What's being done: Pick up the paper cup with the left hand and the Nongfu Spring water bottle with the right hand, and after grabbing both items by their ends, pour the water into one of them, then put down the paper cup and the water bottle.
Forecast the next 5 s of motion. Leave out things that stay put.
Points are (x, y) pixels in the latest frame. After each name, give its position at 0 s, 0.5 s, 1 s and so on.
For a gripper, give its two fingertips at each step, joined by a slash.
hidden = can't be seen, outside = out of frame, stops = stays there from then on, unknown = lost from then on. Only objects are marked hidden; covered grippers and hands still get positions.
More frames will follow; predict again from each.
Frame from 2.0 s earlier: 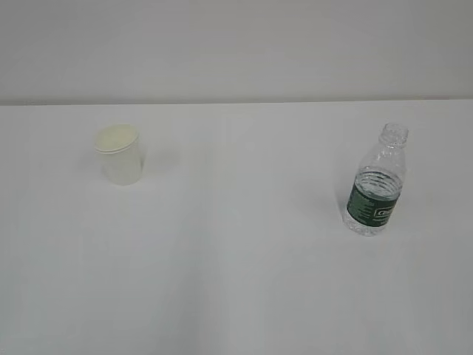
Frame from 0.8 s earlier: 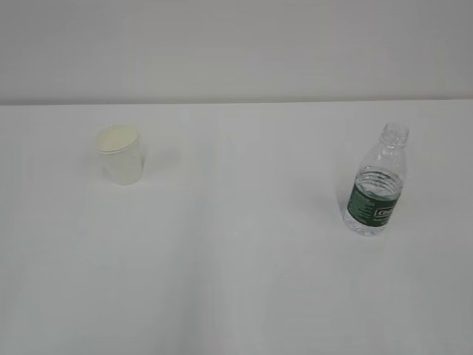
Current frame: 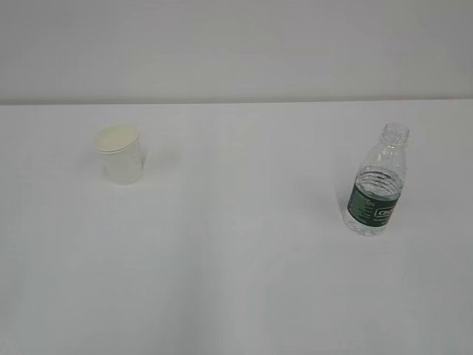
robot's left gripper: outside outside outside outside outside outside outside outside outside/(18, 155) (18, 194)/(57, 201) (33, 222)/(67, 236)
robot's right gripper: outside outside outside outside outside outside outside outside (466, 156)/outside (467, 168)/outside (453, 181)/outside

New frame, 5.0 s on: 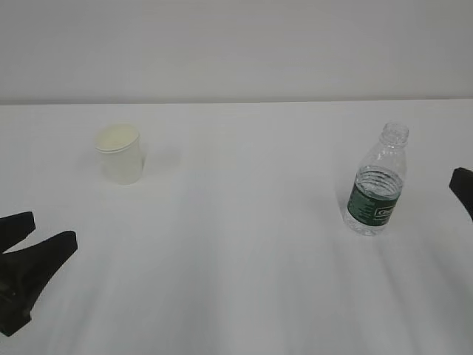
robot's left gripper: (33, 222)/(67, 236) (30, 220)/(64, 235) (20, 214)/(55, 220) (29, 242)/(64, 247) (23, 237)/(59, 240) (36, 214)/(72, 219) (40, 232)/(86, 241) (51, 215)/(96, 225) (59, 209)/(102, 219) (61, 214)/(102, 225) (61, 214)/(102, 225)
robot's right gripper: (453, 181)/outside (408, 214)/(451, 201) (411, 212)/(454, 205) (420, 217)/(465, 214) (424, 228)/(468, 227) (412, 251)/(453, 249) (405, 246)/(447, 241) (390, 238)/(430, 228) (378, 231)/(416, 221) (368, 226)/(405, 216) (360, 218)/(396, 209)

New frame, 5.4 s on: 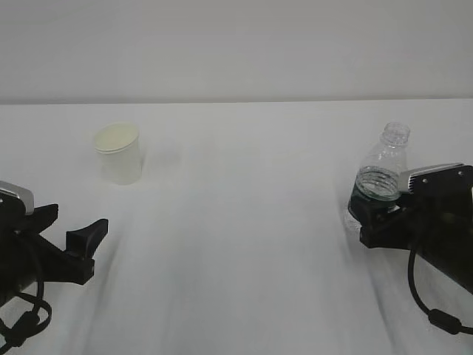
clear water bottle with green label: (377, 184) (377, 183) (378, 183) (378, 183) (379, 182) (376, 183) (377, 184) (381, 173) (383, 163) stops
robot's left gripper: (60, 213)/(101, 225) (69, 192)/(110, 203) (70, 189)/(111, 200) (70, 189)/(111, 200) (71, 189)/(111, 200) (71, 189)/(111, 200) (70, 189)/(110, 199) (71, 204)/(111, 213) (70, 181)/(109, 189) (80, 182)/(115, 189) (92, 172)/(123, 180)
robot's right gripper: (354, 204)/(389, 196) (351, 190)/(386, 182) (348, 205)/(382, 198) (345, 194)/(379, 187) (345, 190)/(377, 182) (342, 192)/(370, 184) (344, 197)/(372, 189) (347, 185)/(376, 176) (348, 173)/(377, 162) stops

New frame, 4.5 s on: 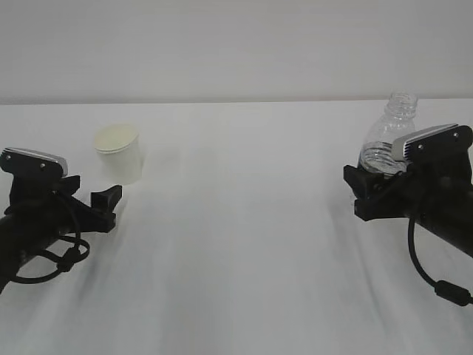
white paper cup: (119, 154) (119, 154) (119, 154) (119, 154) (118, 152) (118, 150) (125, 142) (134, 144) (152, 161) (196, 182) (241, 209)
clear water bottle with green label: (383, 159) (383, 159) (383, 159) (379, 160) (378, 160) (378, 160) (379, 160) (380, 160) (381, 156) (379, 151) (373, 151)
robot's left gripper: (80, 182)/(115, 190) (91, 172)/(123, 179) (94, 179)/(125, 187) (101, 160)/(131, 168) (109, 151)/(138, 158) (114, 148)/(140, 154) (124, 146)/(146, 152) (135, 143)/(156, 153) (154, 156)/(172, 168) (198, 173)/(212, 191) (253, 205)/(266, 230)
robot's right gripper: (347, 173)/(377, 162) (347, 173)/(377, 162) (347, 173)/(376, 162) (344, 175)/(372, 163) (343, 175)/(372, 163) (343, 175)/(372, 163) (344, 174)/(373, 162) (345, 174)/(374, 163) (349, 168)/(379, 154) (348, 163)/(377, 146) (336, 174)/(363, 155)

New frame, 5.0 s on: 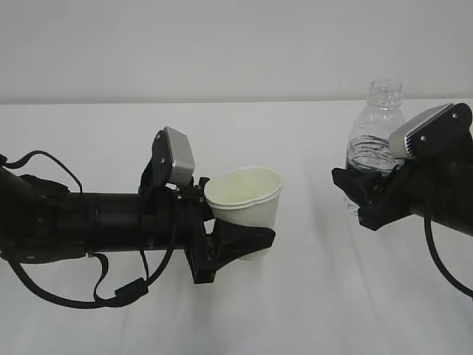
white paper cup: (245, 212) (264, 230) (273, 207) (282, 217) (291, 226) (302, 223) (305, 220) (315, 229) (313, 225) (311, 219) (306, 214)
clear water bottle with green label: (372, 152) (365, 154) (357, 138) (356, 139) (355, 141) (354, 141) (354, 141) (352, 140) (351, 138) (351, 135) (351, 131)
robot's left gripper: (256, 208)/(269, 234) (275, 227)/(288, 257) (283, 204)/(296, 232) (282, 205)/(295, 234) (290, 214)/(302, 246) (313, 217)/(325, 252) (315, 215)/(326, 250) (324, 224)/(335, 262) (322, 219)/(335, 255) (320, 212)/(333, 246) (313, 205)/(328, 238)
robot's right gripper: (336, 175)/(362, 156) (328, 179)/(353, 157) (321, 165)/(345, 140) (322, 166)/(343, 137) (324, 167)/(343, 134) (328, 164)/(346, 129) (332, 160)/(349, 125) (333, 158)/(347, 121) (334, 158)/(346, 120) (333, 146)/(344, 108) (334, 145)/(344, 106)

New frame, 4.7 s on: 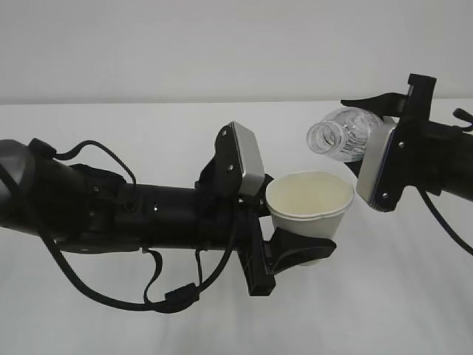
white paper cup: (309, 216) (304, 212) (300, 208) (299, 207) (299, 210) (299, 210) (299, 210) (299, 210) (297, 202) stops
clear water bottle with green label: (350, 133) (352, 130) (354, 127) (355, 126) (354, 124) (354, 124) (353, 121) (353, 122) (353, 122) (353, 119) (353, 117)
robot's left gripper: (315, 210)/(329, 244) (311, 200)/(327, 232) (305, 198)/(319, 230) (306, 202)/(320, 234) (307, 206)/(320, 238) (307, 206)/(320, 238) (307, 206)/(320, 238) (307, 206)/(320, 238) (304, 197)/(319, 227) stops
robot's right gripper: (334, 145)/(344, 107) (335, 143)/(345, 105) (341, 135)/(352, 96) (342, 134)/(352, 96) (342, 130)/(351, 92) (343, 129)/(350, 91) (344, 122)/(349, 84) (344, 121)/(349, 84) (344, 121)/(349, 84) (344, 116)/(349, 79) (344, 114)/(349, 76)

